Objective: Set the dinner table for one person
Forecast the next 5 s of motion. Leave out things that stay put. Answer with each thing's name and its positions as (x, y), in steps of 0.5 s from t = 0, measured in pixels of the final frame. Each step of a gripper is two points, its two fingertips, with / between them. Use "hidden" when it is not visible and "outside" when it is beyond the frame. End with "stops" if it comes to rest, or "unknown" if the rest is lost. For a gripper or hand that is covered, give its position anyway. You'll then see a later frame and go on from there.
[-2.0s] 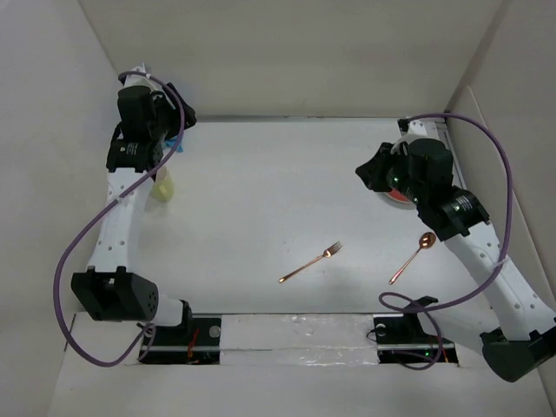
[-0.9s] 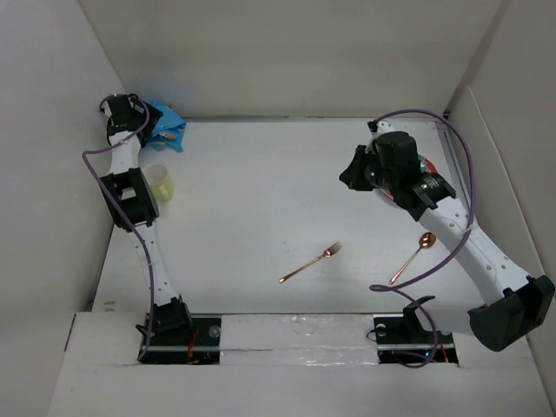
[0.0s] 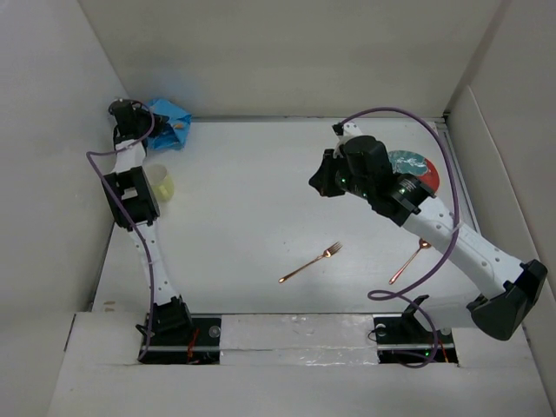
blue patterned placemat: (168, 125) (233, 112) (261, 151) (261, 182) (261, 182) (261, 182) (264, 175) (270, 161) (276, 167) (280, 175) (285, 178)
robot's left gripper: (168, 117)/(168, 116) (238, 59)/(239, 58) (261, 138)/(280, 129) (248, 175)/(252, 174) (251, 223)/(272, 222) (252, 221)/(268, 221) (253, 192)/(255, 192) (194, 121)/(196, 120) (206, 86)/(207, 85) (197, 173)/(207, 163) (231, 203)/(242, 202)
robot's right gripper: (310, 179)/(310, 179) (319, 170)/(337, 169) (332, 173)/(332, 173) (312, 174)/(312, 174) (300, 191)/(311, 193) (299, 194)/(308, 197) (303, 188)/(303, 188) (331, 137)/(331, 137) (347, 75)/(347, 75) (348, 186)/(348, 186) (349, 181)/(349, 181)

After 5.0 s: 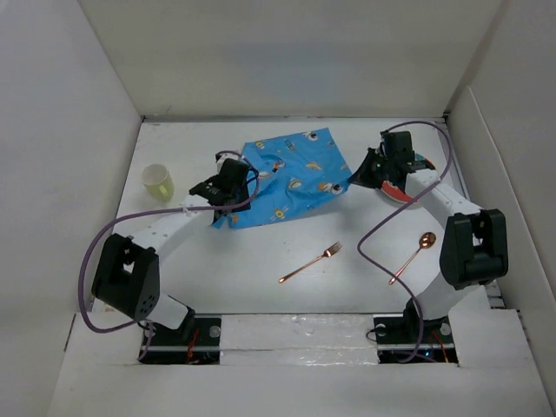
blue patterned placemat: (285, 178) (285, 183) (287, 185) (287, 183) (288, 182) (286, 180) (282, 170) (285, 139) (271, 117) (277, 156) (283, 181)
robot's left gripper: (231, 203)/(242, 202) (206, 224)/(217, 215) (195, 242)/(205, 230) (195, 233)/(203, 224) (196, 223)/(198, 221) (191, 202)/(192, 201) (167, 114)/(169, 113) (177, 79)/(178, 78) (167, 83)/(169, 81) (195, 197)/(196, 195) (191, 216)/(193, 215)
robot's right gripper: (349, 181)/(349, 181) (354, 181)/(354, 181) (356, 186)/(356, 186) (356, 185)/(356, 185) (356, 182)/(356, 182) (356, 179)/(356, 179) (380, 124)/(380, 124) (377, 88)/(377, 88) (370, 98)/(370, 98) (363, 202)/(363, 202) (373, 211)/(373, 211)

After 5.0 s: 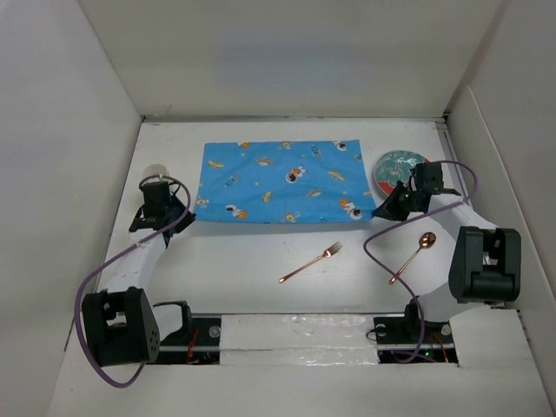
red and teal plate: (406, 177) (406, 177) (406, 177) (406, 177) (405, 172) (342, 162) (293, 180) (283, 188) stops
robot's left gripper: (191, 218)/(193, 216) (190, 228)/(196, 224) (208, 196)/(210, 195) (219, 194)/(227, 190) (219, 185)/(227, 181) (234, 141)/(246, 138) (210, 149)/(224, 145) (209, 161)/(223, 157) (213, 151)/(215, 150) (174, 155)/(179, 152) (169, 179)/(176, 175)
robot's right gripper: (373, 213)/(373, 213) (373, 219)/(381, 226) (414, 190)/(417, 196) (414, 200)/(416, 211) (411, 192)/(411, 196) (374, 163)/(375, 164) (307, 189)/(308, 190) (304, 191)/(309, 197) (325, 174)/(325, 174) (220, 182)/(220, 182) (157, 209)/(177, 196)

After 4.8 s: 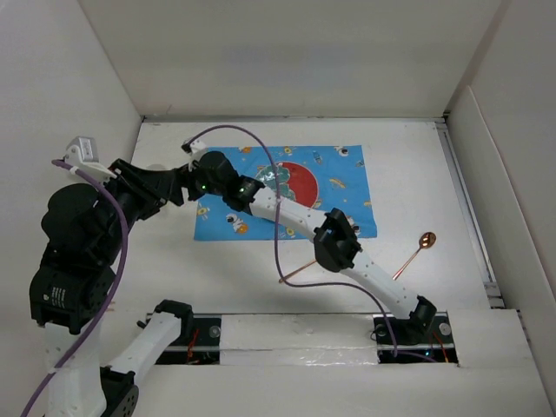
pale yellow mug: (158, 182) (158, 182) (158, 180) hidden hidden hidden (160, 178) (201, 157) (243, 146) (248, 155) (257, 172)
robot's left gripper: (167, 174)/(174, 170) (169, 187)/(177, 183) (159, 206)/(167, 201) (166, 195)/(173, 188) (129, 192)/(139, 179) (136, 190)/(146, 180) (145, 186)/(147, 184) (193, 146)/(196, 143) (233, 156)/(236, 153) (237, 167)/(240, 165) (239, 171)/(243, 168)
robot's right gripper: (165, 196)/(182, 185) (166, 203)/(187, 193) (169, 194)/(185, 187) (232, 157)/(232, 157) (278, 181)/(278, 181) (278, 186)/(278, 186) (279, 187)/(280, 187) (243, 193)/(259, 183) (246, 180)/(265, 168) (240, 188)/(251, 180) (241, 188)/(244, 186)

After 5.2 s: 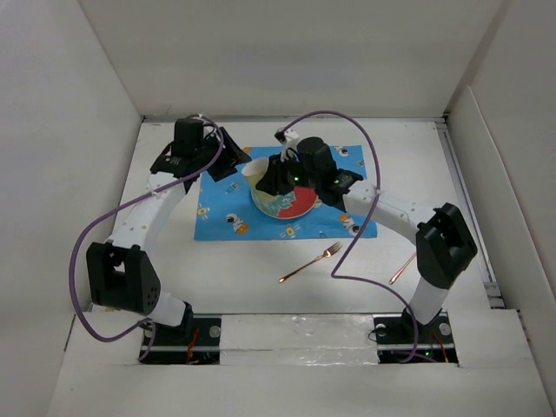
pale yellow mug: (260, 178) (313, 160) (344, 139) (350, 140) (352, 144) (354, 148) stops
copper fork: (311, 262) (311, 262) (311, 262) (311, 262) (311, 262) (311, 262) (311, 262) (311, 262) (311, 262) (303, 253) (250, 188)
robot's left gripper: (237, 168)/(249, 158) (236, 148)/(248, 140) (237, 173)/(249, 166) (234, 183)/(247, 177) (234, 194)/(247, 188) (237, 188)/(239, 187) (288, 224)/(305, 235) (299, 244)/(313, 256) (309, 257)/(316, 264) (308, 257)/(309, 258) (233, 175)/(235, 174)
robot's right gripper: (256, 185)/(260, 184) (310, 155)/(313, 156) (336, 134)/(339, 135) (344, 134)/(347, 135) (344, 148)/(351, 150) (344, 150)/(362, 156) (376, 156)/(390, 164) (397, 178)/(398, 179) (395, 188)/(398, 190) (397, 182)/(399, 184) (382, 194)/(384, 195)

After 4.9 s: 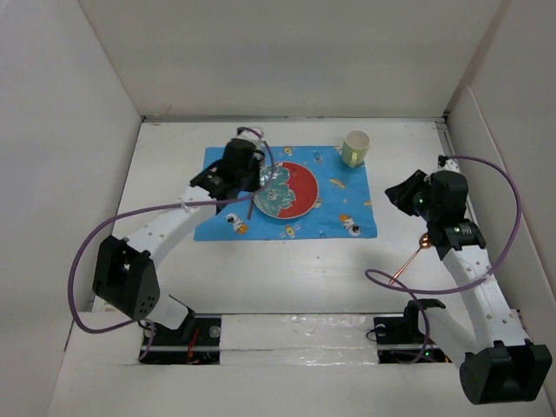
copper fork: (255, 187) (231, 192) stops
copper spoon: (413, 256) (413, 256) (413, 256) (413, 256) (415, 260) (416, 262) (417, 262) (419, 265) (420, 268) (417, 263) (403, 242)
robot's left gripper: (257, 179)/(259, 179) (231, 183)/(233, 183) (232, 183)/(239, 183) (234, 163)/(249, 161) (256, 178)/(270, 180) (251, 177)/(265, 178) (249, 188)/(262, 190) (252, 188)/(265, 190) stops
robot's right gripper: (386, 190)/(389, 191) (376, 197)/(379, 199) (383, 211)/(387, 214) (401, 239)/(413, 254) (415, 256)/(421, 268) (414, 256)/(415, 257) (422, 240)/(429, 249) (428, 248)/(435, 258) (417, 247)/(427, 258) (418, 248)/(425, 255) (404, 223)/(407, 224)

